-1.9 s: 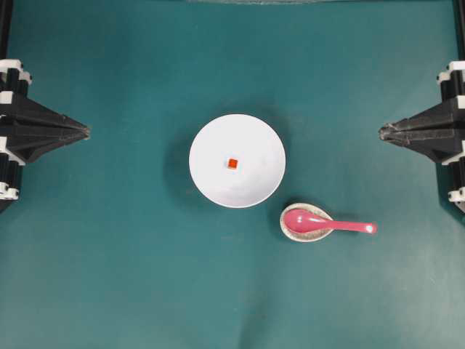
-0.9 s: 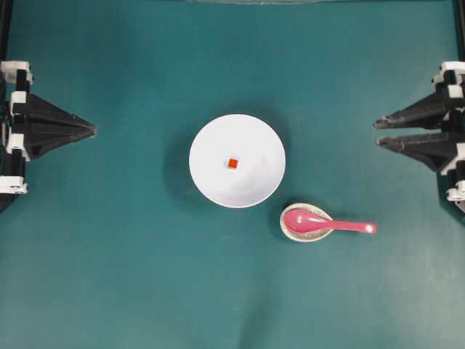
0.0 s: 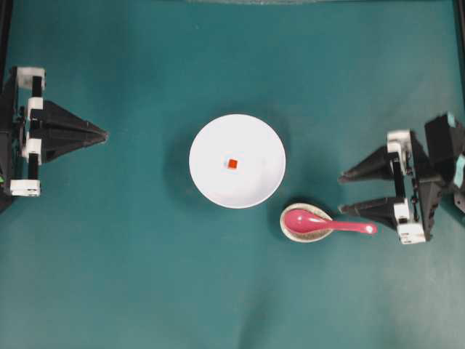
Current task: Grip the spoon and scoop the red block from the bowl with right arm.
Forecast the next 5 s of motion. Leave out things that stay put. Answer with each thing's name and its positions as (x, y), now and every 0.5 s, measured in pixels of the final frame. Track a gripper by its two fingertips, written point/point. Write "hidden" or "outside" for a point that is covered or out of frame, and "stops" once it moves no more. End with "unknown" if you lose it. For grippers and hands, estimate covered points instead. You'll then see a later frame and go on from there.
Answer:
pink soup spoon: (325, 223) (325, 223) (325, 223) (325, 223) (325, 223) (325, 223) (325, 223) (325, 225) (328, 224) (322, 193) (319, 146)
robot's right gripper: (345, 214)/(343, 170) (344, 245)/(342, 201) (344, 245)/(341, 201) (344, 243)/(342, 204) (343, 243)/(342, 204) (343, 241)/(341, 207) (342, 240)/(340, 207) (342, 236)/(341, 211) (348, 235)/(346, 209) (345, 206)/(343, 179) (350, 160)/(348, 132)

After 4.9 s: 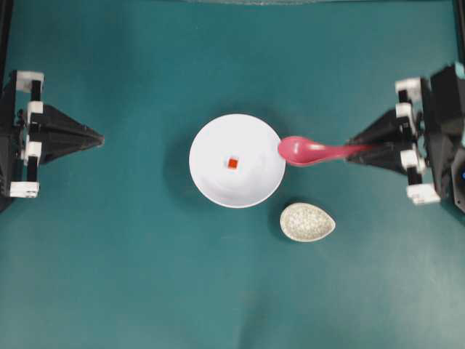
pink soup spoon: (321, 151) (312, 129) (285, 129) (269, 135) (265, 154) (264, 163) (261, 162) (247, 160) (235, 158) (226, 157) (226, 156)
small red block: (232, 164) (232, 164) (232, 164) (232, 164) (232, 164) (232, 164) (230, 163) (220, 161) (211, 159) (203, 158) (204, 158)
robot's right gripper: (349, 167)/(348, 138) (345, 140)/(345, 112) (314, 136)/(317, 111) (294, 138)/(297, 113) (286, 166)/(288, 141) (284, 162)/(286, 138) (283, 164)/(284, 140) (272, 163)/(274, 139) (249, 160)/(251, 136) (243, 160)/(245, 135) (252, 163)/(254, 138)

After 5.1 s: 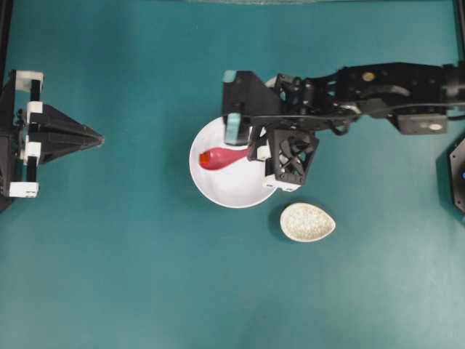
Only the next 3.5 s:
pink soup spoon: (227, 156) (236, 136) (245, 145) (246, 142) (252, 143) (257, 144) stops
small red block: (205, 158) (218, 133) (222, 142) (223, 139) (227, 140) (232, 141) stops
robot's right gripper: (249, 162)/(251, 137) (261, 149)/(266, 123) (268, 159)/(271, 132) (272, 156)/(274, 128) (282, 158)/(284, 129) stops

